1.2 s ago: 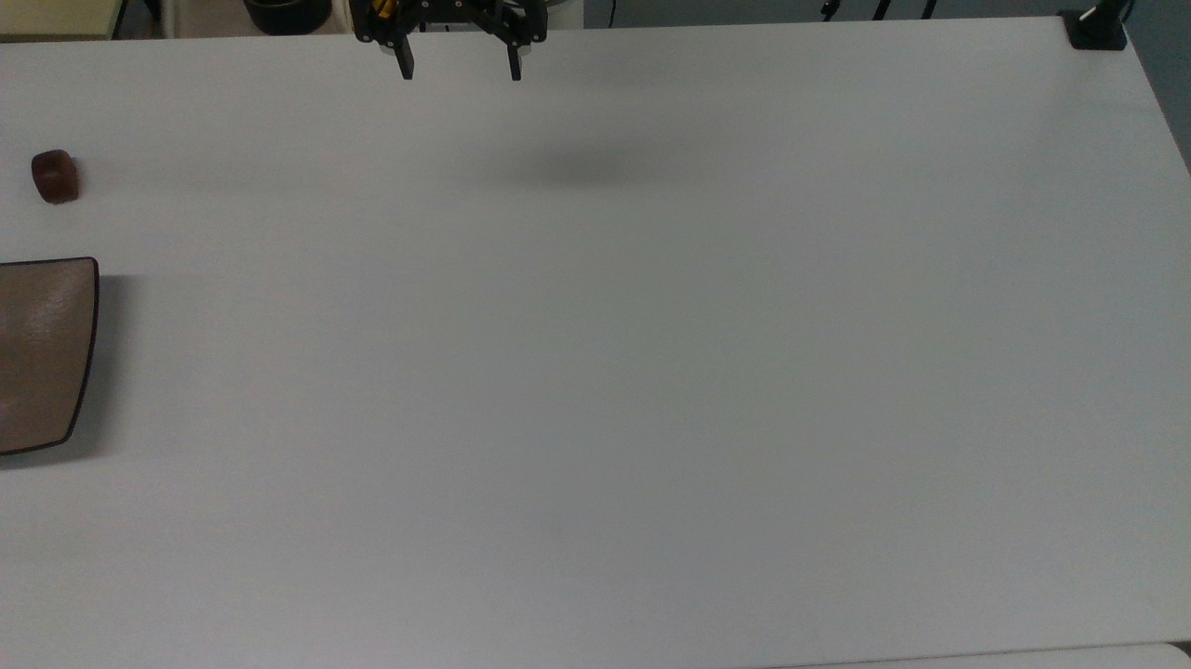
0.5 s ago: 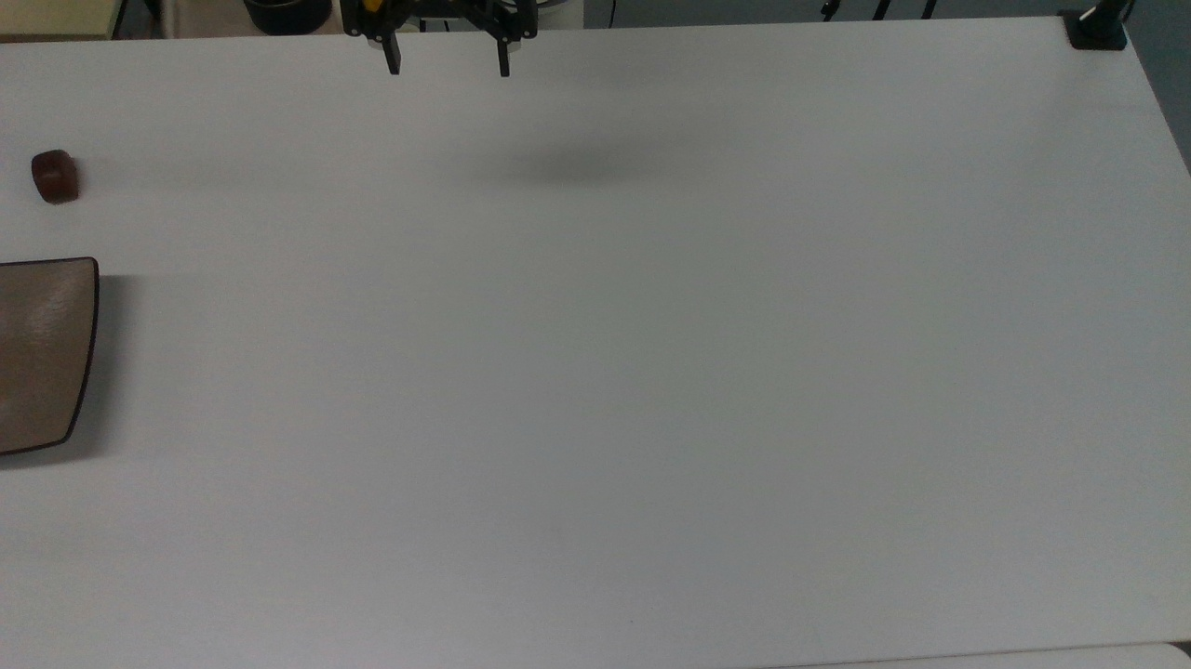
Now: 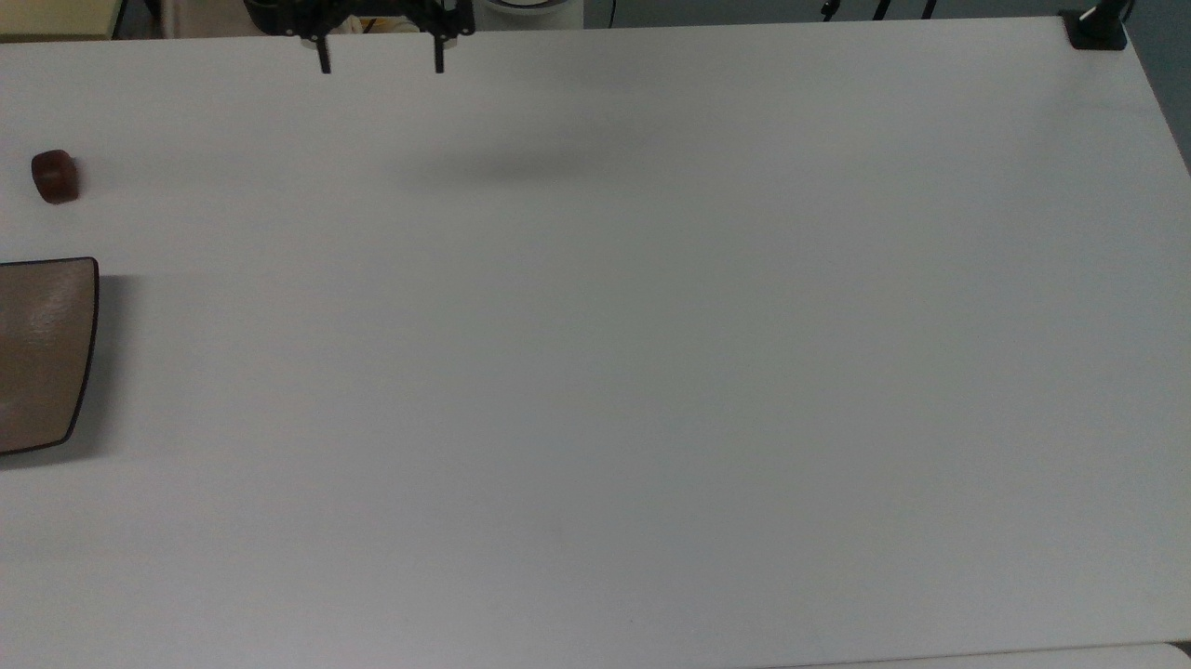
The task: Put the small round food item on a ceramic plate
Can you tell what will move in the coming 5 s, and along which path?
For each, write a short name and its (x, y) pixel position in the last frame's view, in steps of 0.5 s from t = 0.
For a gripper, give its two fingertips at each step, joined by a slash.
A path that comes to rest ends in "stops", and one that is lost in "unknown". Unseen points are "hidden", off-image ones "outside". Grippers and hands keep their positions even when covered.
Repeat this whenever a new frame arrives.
small round dark brown food item: (56, 177) (56, 177) (56, 177) (56, 177) (56, 177) (59, 178) (54, 179) (23, 187) hidden hidden (13, 336)
gripper: (323, 72)/(426, 72) (165, 66)/(271, 62) (29, 83)/(135, 88) outside/(76, 134) (1, 172)/(92, 177) (36, 203)/(93, 205) (54, 206)/(70, 206) (17, 208)/(29, 209) outside outside outside

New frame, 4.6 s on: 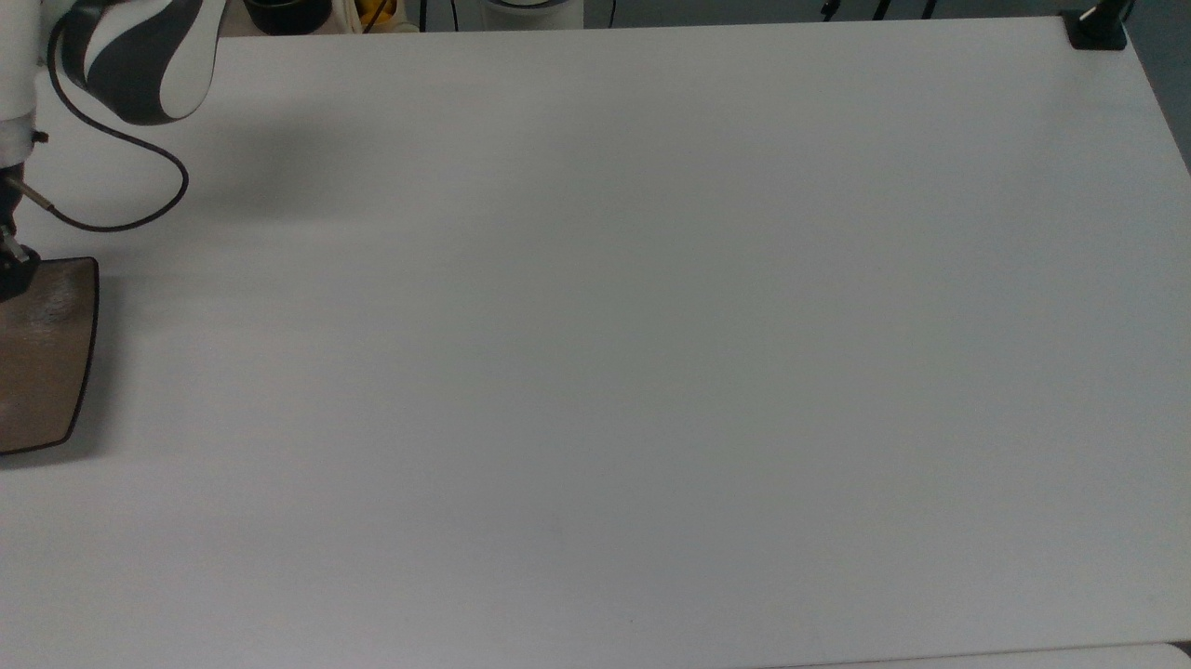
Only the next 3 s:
gripper: outside outside outside outside/(40, 313) (102, 175)/(180, 213) (249, 114)/(335, 140) (372, 88)/(467, 98)

